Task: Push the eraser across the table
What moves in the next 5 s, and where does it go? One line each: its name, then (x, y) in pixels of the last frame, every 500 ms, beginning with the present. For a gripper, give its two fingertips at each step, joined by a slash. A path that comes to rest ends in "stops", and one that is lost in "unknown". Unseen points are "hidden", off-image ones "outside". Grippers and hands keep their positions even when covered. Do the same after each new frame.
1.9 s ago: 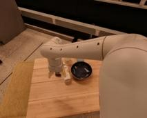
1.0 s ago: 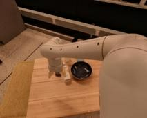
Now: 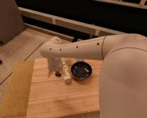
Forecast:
robot's right gripper: (51, 77)/(66, 76) (48, 75)/(62, 72) (50, 73)/(64, 71) (47, 72)/(60, 69) (47, 72)/(59, 69) (47, 72)/(58, 69) (47, 73)/(57, 70) (47, 73)/(58, 71) (49, 75)/(60, 72) (47, 73)/(58, 70) (38, 73)/(48, 69)

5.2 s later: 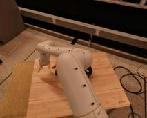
black eraser: (58, 70) (58, 70) (58, 70) (57, 70) (57, 70) (57, 69) (54, 69) (48, 68) (43, 68) (40, 68) (39, 69)
robot's right gripper: (39, 72)/(49, 69) (48, 70)/(58, 66) (49, 74)/(60, 72) (53, 74)/(63, 72) (53, 74)/(63, 72) (53, 72)/(64, 70) (49, 71)/(59, 69) (43, 71)/(54, 68) (39, 70)/(49, 66) (32, 70)/(42, 66) (27, 69)/(37, 65)

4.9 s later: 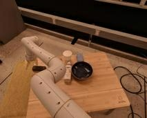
black eraser: (39, 69) (39, 69) (39, 69) (37, 69) (36, 69) (35, 70) (36, 69) (36, 69) (36, 69) (34, 70) (31, 71)
robot's right gripper: (27, 69)/(37, 65) (33, 66)/(43, 62) (40, 64)/(50, 60) (38, 71)/(48, 67) (33, 72)/(43, 67) (27, 72)/(37, 67) (36, 70)/(45, 64) (35, 71)/(45, 65) (37, 73)/(47, 68) (34, 72)/(43, 67) (26, 71)/(35, 66)

